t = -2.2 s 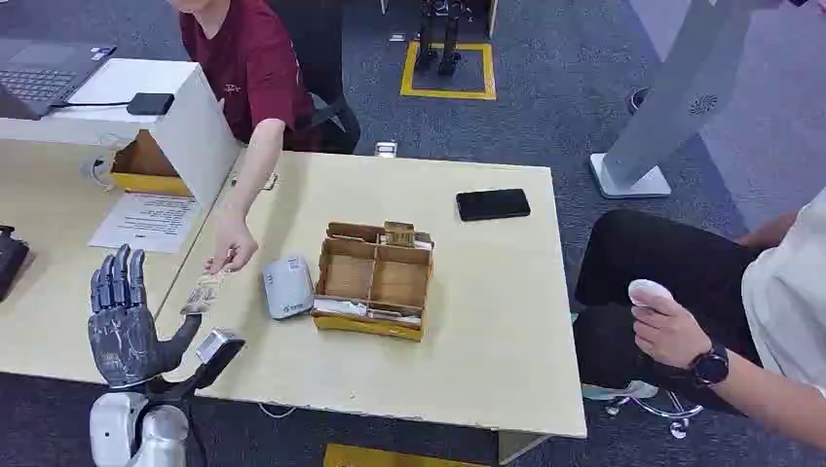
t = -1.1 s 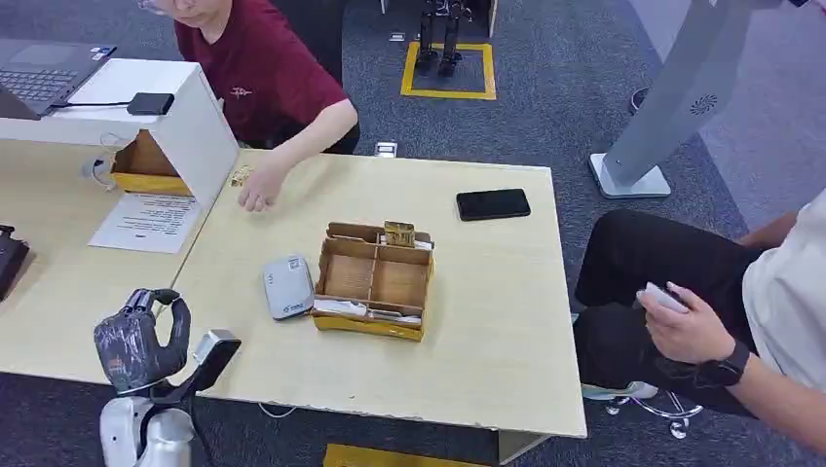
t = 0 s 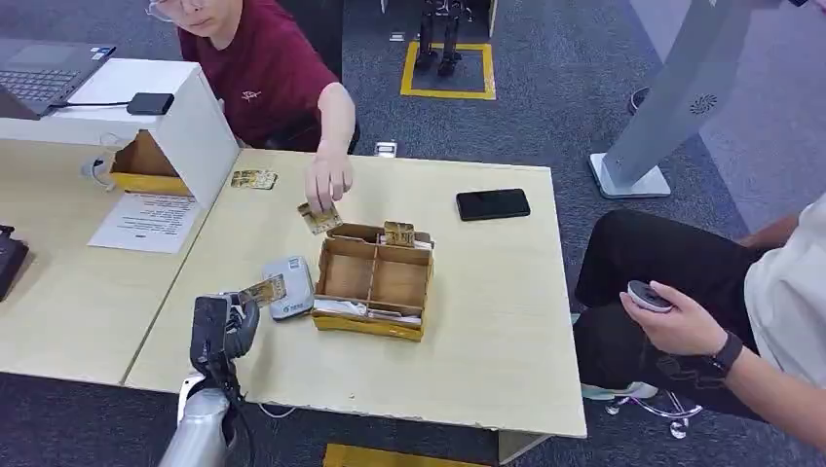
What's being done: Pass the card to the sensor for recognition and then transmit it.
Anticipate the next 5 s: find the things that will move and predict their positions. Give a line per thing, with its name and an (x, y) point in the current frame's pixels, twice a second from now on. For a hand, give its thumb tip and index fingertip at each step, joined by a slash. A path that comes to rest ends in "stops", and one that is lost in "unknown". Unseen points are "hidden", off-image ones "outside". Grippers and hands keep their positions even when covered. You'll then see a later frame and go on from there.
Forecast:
gold patterned card: (262, 293) (261, 280) (262, 279) (268, 281) (276, 283) (273, 281) (266, 278) (258, 275) (252, 269) (216, 260) (137, 261)
yellow patterned card: (320, 217) (327, 291) (336, 311) (336, 313) (344, 330) stops
white handheld controller: (650, 303) (650, 298) (655, 292) (653, 289) (646, 288) (630, 292) (625, 293) (623, 294) (662, 278) (686, 269) (684, 268)
left robot hand: (252, 302)/(237, 297) (251, 291)/(237, 284) (252, 289)/(239, 283) (259, 292)/(246, 286) (265, 295)/(254, 286) (263, 294)/(254, 285) (256, 291)/(248, 282) (249, 288)/(241, 279) (244, 284)/(234, 274) (209, 277)/(198, 263) (126, 280)/(115, 259)
human hand on the left: (312, 209)/(325, 210) (313, 287)/(328, 294) (319, 288)/(333, 300) (322, 238)/(331, 249) (331, 233)/(342, 241) (286, 131)/(278, 135) (272, 136)/(268, 143) (268, 175)/(275, 187) (272, 225)/(295, 241) (268, 254)/(300, 265) (254, 223)/(273, 229)
human hand on the right: (652, 284)/(622, 295) (651, 278)/(621, 289) (656, 272)/(626, 281) (653, 268)/(623, 278) (646, 268)/(617, 279) (628, 272)/(602, 286) (623, 274)/(598, 288) (622, 275)/(596, 289) (665, 256)/(630, 267) (692, 246)/(654, 256) (690, 246)/(657, 260)

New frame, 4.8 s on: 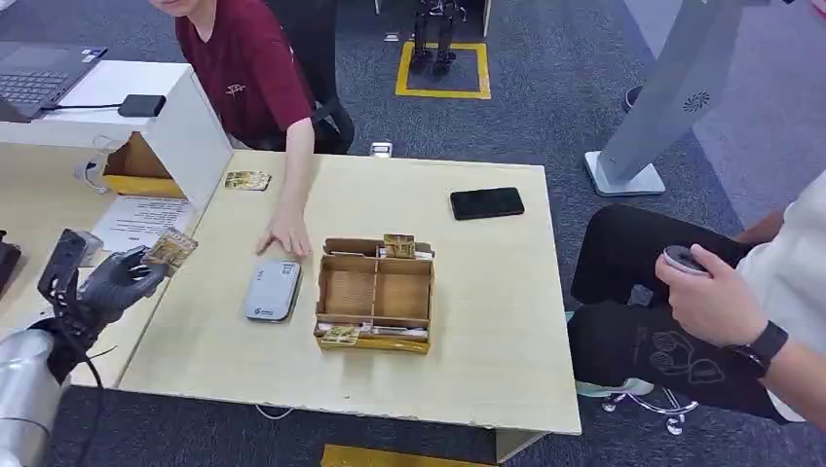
gold patterned card: (169, 252) (89, 276) (116, 288) (194, 288) (207, 290) (196, 283) (210, 282) (233, 281) (269, 281) (279, 278) (276, 271)
white handheld controller: (688, 270) (679, 266) (658, 261) (651, 254) (657, 247) (665, 237) (671, 225) (666, 220) (644, 224) (627, 231) (618, 244)
left robot hand: (161, 270)/(150, 252) (74, 295)/(62, 270) (101, 300)/(92, 278) (180, 298)/(172, 282) (192, 300)/(184, 282) (180, 294)/(174, 272) (195, 292)/(189, 270) (218, 292)/(212, 269) (254, 293)/(248, 272) (266, 289)/(260, 270) (264, 282)/(259, 265)
human hand on the left: (257, 252)/(289, 253) (249, 181)/(248, 192) (223, 160)/(218, 172) (261, 186)/(262, 202) (272, 196)/(277, 212) (271, 208)/(282, 219) (266, 228)/(283, 229) (266, 237)/(281, 237) (274, 230)/(272, 241) stops
human hand on the right: (693, 246)/(659, 258) (685, 245)/(653, 263) (664, 243)/(636, 260) (658, 236)/(630, 253) (665, 227)/(636, 244) (674, 218)/(644, 234) (682, 207)/(651, 222) (677, 203)/(647, 218) (652, 208)/(626, 223) (634, 216)/(609, 231) (622, 229)/(598, 244)

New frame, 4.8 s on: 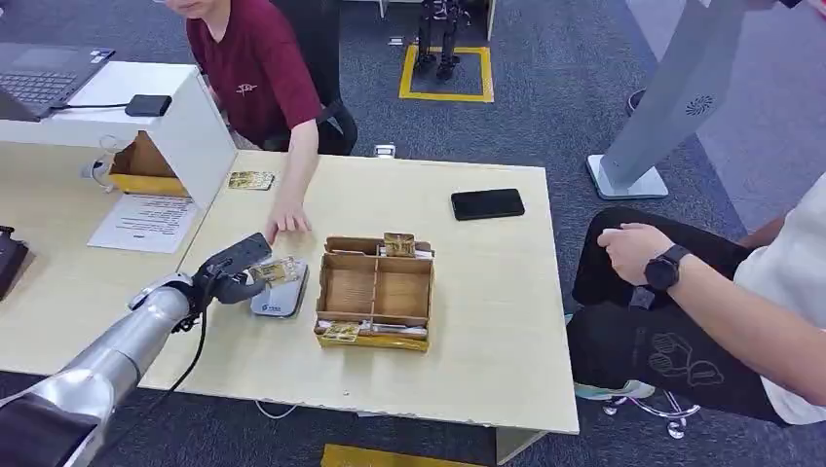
gold patterned card: (276, 272) (276, 268) (276, 269) (279, 271) (276, 269) (248, 227) (224, 202) (210, 208) (217, 191) (241, 171) (239, 177)
white handheld controller: (618, 240) (617, 249) (613, 262) (610, 257) (612, 228) (605, 221) (595, 222) (589, 225) (631, 229) (722, 233) (787, 241)
left robot hand: (263, 284)/(258, 266) (265, 280)/(261, 263) (267, 281)/(262, 264) (269, 283)/(264, 266) (271, 286)/(261, 268) (240, 248)/(228, 234) (212, 220)/(201, 209) (198, 220)/(191, 209) (194, 225)/(176, 201) (243, 267)/(212, 213) (345, 351)/(323, 264)
human hand on the left: (277, 228)/(268, 244) (279, 230)/(271, 241) (274, 227)/(279, 236) (275, 229)/(281, 237) (274, 229)/(279, 237) (266, 200)/(262, 209) (251, 178)/(252, 195) (232, 179)/(240, 202) (230, 175)/(223, 188) (237, 163)/(238, 174) (230, 169)/(245, 179)
human hand on the right: (622, 226)/(599, 240) (621, 235)/(598, 249) (613, 250)/(593, 263) (614, 241)/(593, 256) (618, 209)/(588, 218) (609, 206)/(580, 208) (598, 210)/(572, 208) (594, 213)/(566, 213) (643, 217)/(606, 215) (737, 221)/(700, 214) (803, 224)/(776, 221)

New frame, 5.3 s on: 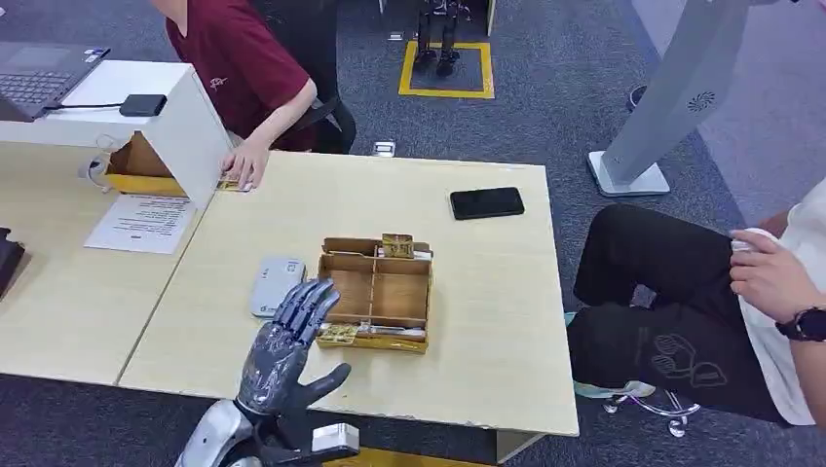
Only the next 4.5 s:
yellow patterned card: (338, 333) (338, 333) (338, 333) (338, 333) (338, 333) (338, 311) (337, 274) (336, 237) (290, 228) (244, 219)
white handheld controller: (755, 250) (731, 250) (732, 236) (713, 238) (709, 240) (710, 225) (707, 201) (705, 178) (664, 204) (624, 230)
left robot hand: (348, 368)/(338, 293) (334, 374)/(341, 311) (332, 369)/(334, 304) (338, 357)/(336, 290) (343, 352)/(340, 290) (340, 324)/(339, 276) (335, 276)/(333, 244) (329, 228)/(328, 212) (283, 224)/(280, 209) (238, 220)/(233, 206)
human hand on the left: (225, 166)/(231, 179) (223, 169)/(228, 186) (222, 166)/(228, 179) (222, 166)/(231, 179) (223, 166)/(233, 178) (229, 161)/(238, 173) (238, 154)/(245, 168) (248, 147)/(252, 163) (244, 175)/(251, 190) (240, 203)/(249, 218)
human hand on the right: (763, 236)/(732, 233) (737, 237)/(706, 236) (741, 226)/(709, 222) (722, 229)/(692, 225) (716, 234)/(687, 231) (718, 221)/(687, 218) (716, 197)/(684, 193) (714, 173)/(681, 169) (674, 198)/(642, 197) (634, 223)/(602, 225)

